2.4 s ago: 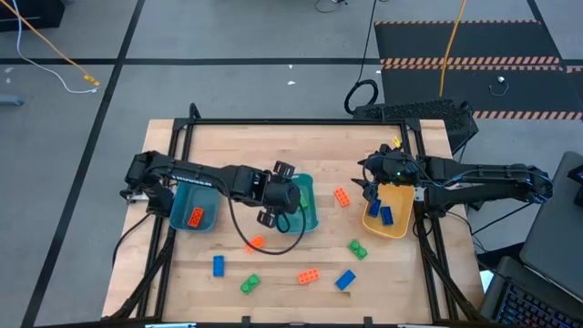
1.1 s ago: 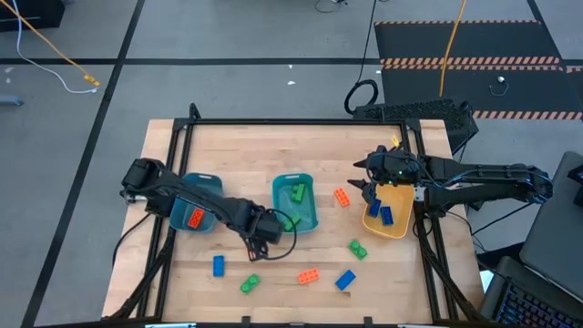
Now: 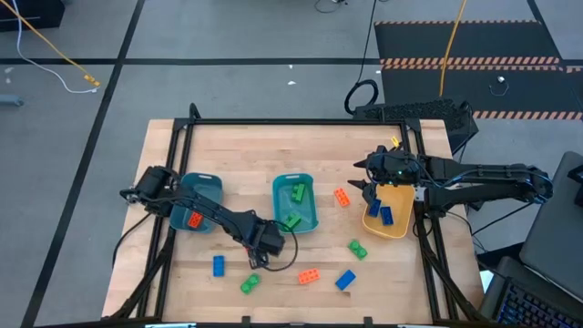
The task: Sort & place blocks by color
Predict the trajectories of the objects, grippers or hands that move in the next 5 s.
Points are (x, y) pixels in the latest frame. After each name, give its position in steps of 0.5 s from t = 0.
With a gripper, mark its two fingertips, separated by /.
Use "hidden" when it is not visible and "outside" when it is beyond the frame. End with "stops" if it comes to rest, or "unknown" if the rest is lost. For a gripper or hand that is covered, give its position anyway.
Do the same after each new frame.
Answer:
orange block: (253, 244) (231, 226) (209, 207) (196, 196) stops
robot's left gripper: (253, 235)/(256, 245) (224, 197)/(227, 205) (200, 177)/(210, 194) (230, 172)/(242, 190) (282, 160)/(286, 177) (284, 162)/(286, 178) (281, 176)/(280, 193) (280, 184)/(279, 200) (280, 180)/(280, 196) (278, 181)/(277, 197) (277, 186)/(275, 203)
robot's right gripper: (348, 180)/(353, 165) (348, 180)/(353, 165) (348, 181)/(354, 166) (347, 181)/(353, 166) (329, 169)/(336, 153) (333, 188)/(342, 176) (333, 198)/(344, 188) (332, 214)/(341, 203) (348, 253)/(358, 242) (343, 281)/(347, 265) (346, 287)/(338, 271)

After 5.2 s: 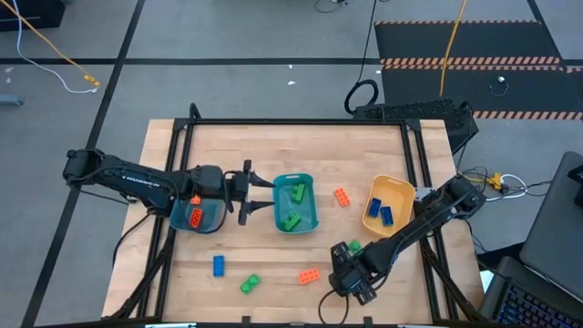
yellow bin: (389, 207) (389, 207) (389, 207) (389, 207) (389, 207) (389, 207) (391, 207) (399, 208) stops
blue block: (374, 208) (374, 208) (374, 208) (374, 208) hidden hidden hidden hidden hidden (388, 212) (387, 212)
robot's left gripper: (276, 187)/(275, 203) (275, 186)/(275, 202) (275, 186)/(275, 202) (275, 186)/(275, 202) (275, 186)/(275, 202) (275, 186)/(275, 202) (275, 186)/(275, 202) (275, 187)/(274, 203) (274, 186)/(274, 202) (271, 178)/(273, 194) (264, 177)/(266, 193)
robot's right gripper: (347, 287)/(338, 271) (345, 279)/(338, 267) (340, 273)/(336, 266) (361, 221)/(364, 214) (390, 218)/(397, 212) (387, 219)/(401, 206) (348, 211)/(358, 197) (367, 222)/(376, 207) (370, 225)/(379, 210) (353, 209)/(363, 195) (337, 200)/(348, 188)

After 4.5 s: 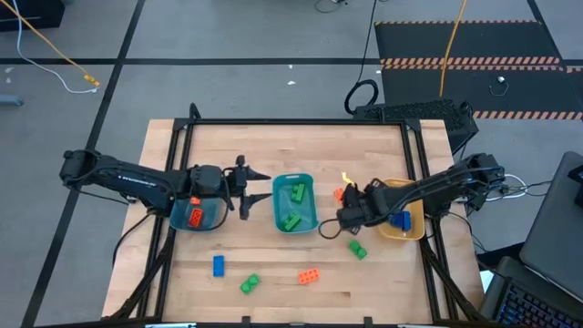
orange block: (342, 197) hidden hidden hidden hidden hidden hidden (301, 182) (301, 183) (299, 186) (291, 197)
robot's left gripper: (271, 178)/(273, 194) (264, 177)/(266, 193) (264, 175)/(266, 191) (263, 170)/(267, 185) (264, 165)/(267, 180) (268, 166)/(269, 182) (285, 172)/(286, 188) (298, 176)/(299, 193) (298, 179)/(299, 191) (298, 182)/(299, 189) (284, 189)/(284, 196)
robot's right gripper: (353, 209)/(363, 195) (337, 200)/(348, 188) (338, 201)/(350, 190) (337, 203)/(348, 193) (340, 198)/(344, 193) (317, 174)/(320, 166) (304, 186)/(305, 177) (303, 188)/(304, 180) (303, 190)/(303, 182) (303, 191)/(303, 182) (302, 194)/(306, 171)

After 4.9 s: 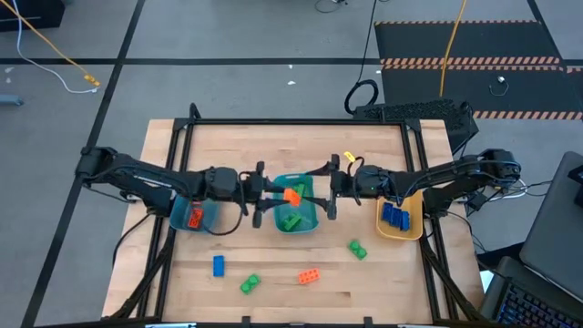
orange block: (291, 197) hidden hidden hidden hidden hidden (205, 207) stops
robot's left gripper: (290, 192)/(290, 200) (239, 183)/(241, 189) (201, 189)/(206, 192) (199, 189)/(214, 202) (225, 207)/(231, 221) (228, 203)/(233, 213) (220, 198)/(226, 206) (223, 199)/(228, 206) (232, 196)/(236, 204) (220, 185)/(223, 190) (220, 180)/(223, 185)
robot's right gripper: (303, 196)/(305, 174) (304, 189)/(309, 167) (312, 180)/(320, 160) stops

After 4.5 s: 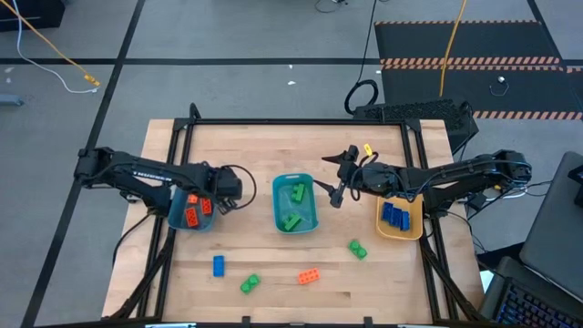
blue block: (219, 266) (219, 266) (219, 266) (219, 266) hidden hidden hidden hidden hidden hidden (283, 207)
robot's left gripper: (220, 185)/(223, 190) (220, 180)/(223, 185) (228, 224)/(226, 231) (215, 248)/(211, 254) (224, 254)/(209, 266) (226, 258)/(212, 267) (218, 251)/(213, 265) (210, 251)/(221, 260) (206, 251)/(217, 258) (235, 246)/(238, 253) (287, 201)/(290, 210)
robot's right gripper: (314, 179)/(322, 159) (314, 179)/(322, 159) (315, 180)/(323, 160) (314, 180)/(322, 159) (314, 179)/(322, 159) (314, 179)/(322, 159) (314, 179)/(322, 159) (313, 185)/(321, 165) (316, 184)/(323, 163) (316, 183)/(323, 163) (320, 200)/(319, 176)

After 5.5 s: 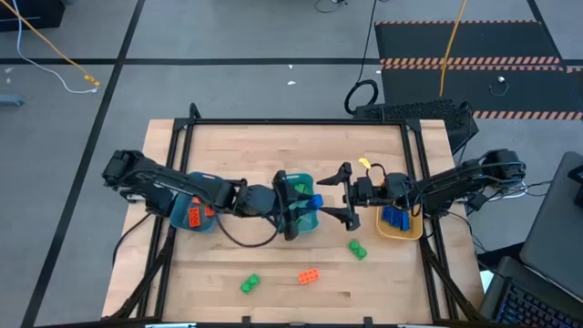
blue block: (314, 201) (319, 197) (315, 199) (329, 182) (353, 174) (363, 184) (368, 187) (379, 189) hidden hidden hidden
robot's left gripper: (313, 199)/(315, 208) (317, 195)/(319, 204) (312, 195)/(315, 208) (282, 193)/(284, 202) (276, 183)/(279, 191) (277, 183)/(280, 191) (278, 183)/(280, 191) (278, 176)/(281, 184) (276, 177)/(279, 185) stops
robot's right gripper: (320, 207)/(317, 183) (315, 203)/(313, 185) (313, 201)/(312, 190) (325, 185)/(326, 175) (347, 177)/(350, 170) (356, 188)/(360, 181) (358, 190)/(361, 183) (370, 187)/(375, 182) (390, 201)/(396, 196) (386, 205)/(396, 196) (382, 206)/(394, 196)

